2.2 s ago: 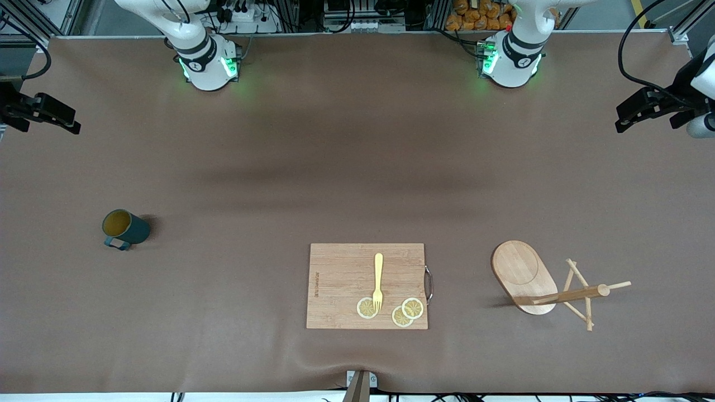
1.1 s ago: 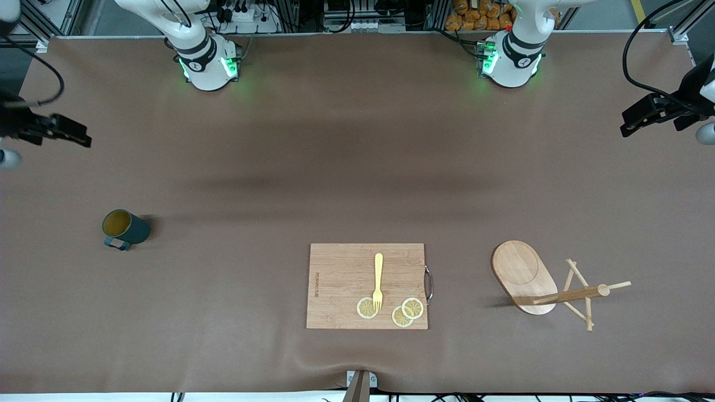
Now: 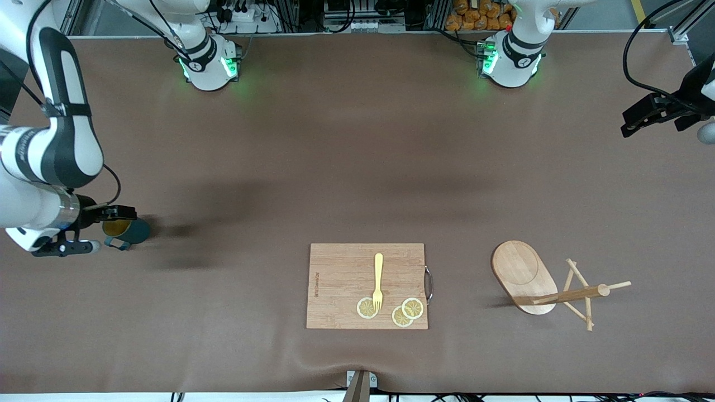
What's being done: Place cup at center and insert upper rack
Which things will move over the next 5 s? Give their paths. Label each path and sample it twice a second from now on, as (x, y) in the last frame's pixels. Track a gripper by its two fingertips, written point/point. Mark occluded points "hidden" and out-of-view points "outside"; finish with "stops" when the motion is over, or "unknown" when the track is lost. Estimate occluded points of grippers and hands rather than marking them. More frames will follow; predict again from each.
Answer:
dark teal mug: (126, 229) (126, 229) (126, 229) (126, 229) (126, 229) (131, 239) (152, 251) (199, 256) (255, 243) (313, 214) (352, 185)
robot's right gripper: (99, 218)/(133, 216) (116, 218)/(147, 216) (119, 221)/(149, 219) (125, 225)/(148, 223) (137, 224)/(138, 223) (135, 229)/(137, 228) (160, 243)/(162, 243) (206, 248)/(208, 247) (262, 232)/(263, 232) (318, 208)/(319, 208) (354, 181)/(355, 181)

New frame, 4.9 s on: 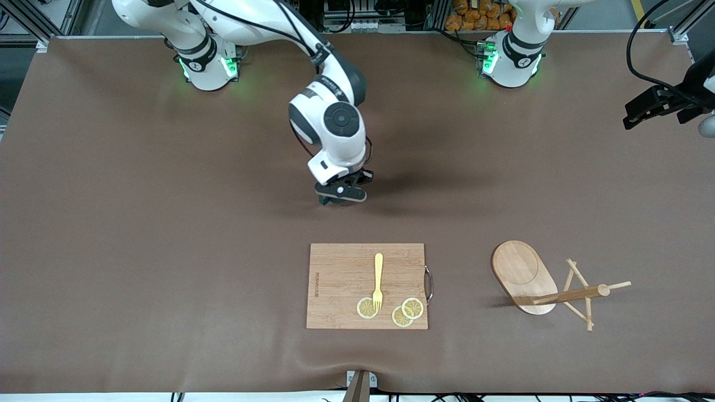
dark teal mug: (345, 188) (371, 176) (381, 178) (384, 179) stops
robot's left gripper: (627, 126)/(677, 120) (618, 122)/(668, 117) (604, 119)/(654, 116) (594, 118)/(644, 116) (594, 118)/(645, 116) (583, 120)/(632, 120) (550, 129)/(597, 128) (529, 139)/(575, 135) (503, 157)/(544, 145) (464, 174)/(499, 154) (448, 194)/(478, 170)
robot's right gripper: (348, 184)/(350, 185) (375, 174)/(376, 175) (391, 176)/(392, 176) (396, 183)/(399, 185) (385, 180)/(407, 193) (383, 168)/(410, 182) (350, 178)/(382, 186) (293, 186)/(329, 186) (163, 208)/(202, 199) (99, 163)/(141, 156) (69, 138)/(113, 133)

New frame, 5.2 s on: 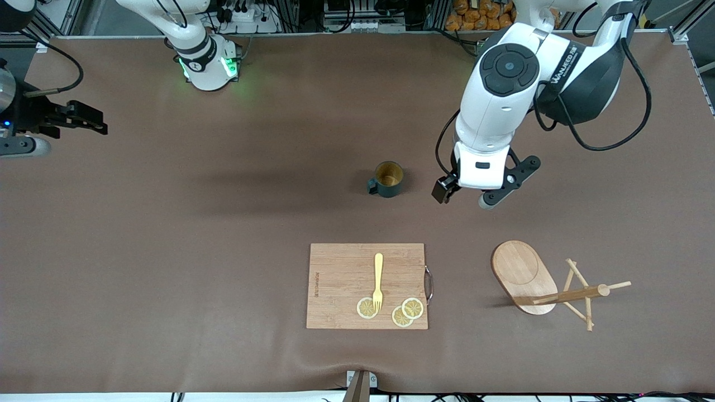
robot's left gripper: (445, 199)/(474, 175) (441, 208)/(467, 182) (413, 220)/(437, 196) (388, 222)/(408, 196) (369, 210)/(383, 182) (353, 202)/(359, 177) (337, 189)/(347, 173) (354, 193)/(363, 179) (355, 193)/(365, 180) (351, 189)/(361, 178) (348, 187)/(360, 178)
robot's right gripper: (61, 134)/(105, 130) (53, 124)/(97, 121) (48, 124)/(93, 121) (25, 122)/(74, 121) (29, 128)/(76, 128) (35, 129)/(81, 129) (43, 130)/(88, 129) (48, 130)/(94, 128) stops

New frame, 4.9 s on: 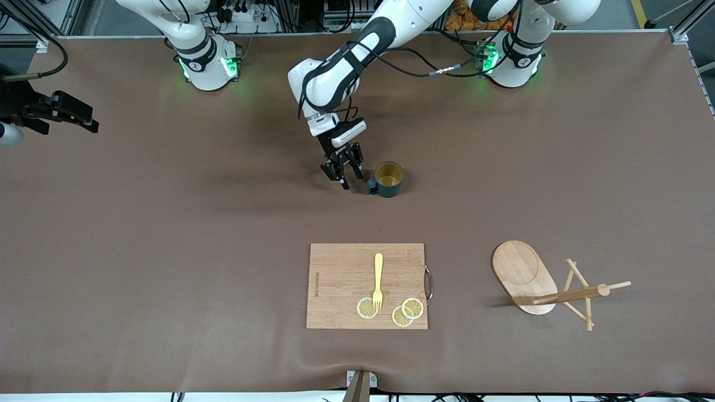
robot's left gripper: (348, 189)/(360, 179) (351, 185)/(364, 176) (356, 183)/(370, 173) (358, 186)/(372, 177) (359, 187)/(371, 180) (359, 189)/(371, 183) (364, 195)/(375, 188) (366, 196)/(374, 191) (369, 196)/(371, 195) (363, 199)/(364, 198) (355, 193)/(357, 192)

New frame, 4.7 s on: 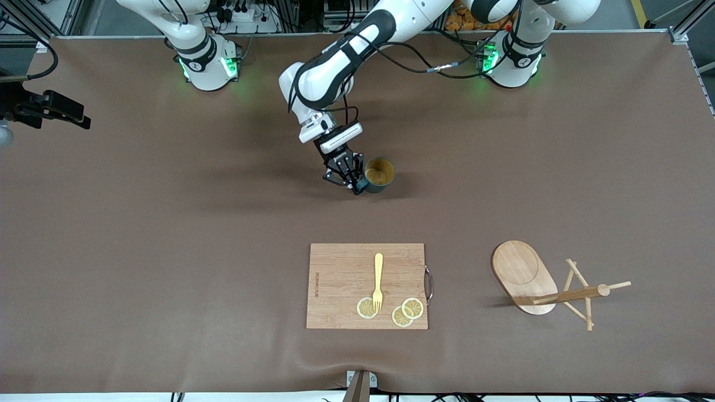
dark teal mug: (377, 176) (375, 173) (385, 179) (401, 190) (437, 210) (477, 228) (520, 228) (539, 232) (542, 238) (548, 245) (554, 251)
robot's left gripper: (359, 194)/(360, 193) (353, 193)/(354, 192) (359, 197)/(360, 195) (382, 211)/(383, 210) (429, 239)/(429, 236) (474, 259)/(474, 256) (517, 258)/(516, 256) (539, 259)/(539, 257) (542, 266)/(541, 264) (550, 271)/(550, 269) (558, 277)/(557, 275)

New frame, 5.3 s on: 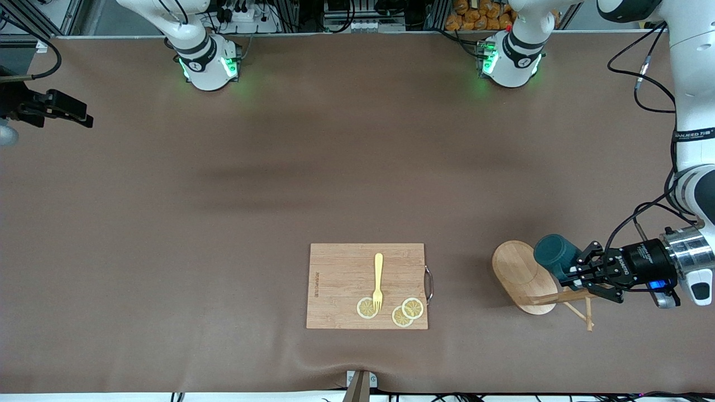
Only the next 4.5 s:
dark teal mug: (557, 257) (558, 259) (562, 262) (566, 266) stops
robot's left gripper: (562, 283)/(561, 281) (564, 287)/(563, 285) (567, 292)/(566, 289) (574, 306)/(563, 278) (581, 311)/(565, 274) (596, 311)/(576, 272) (581, 296)/(568, 257) (553, 262)/(560, 228) (541, 229)/(567, 203) (563, 208)/(601, 192)

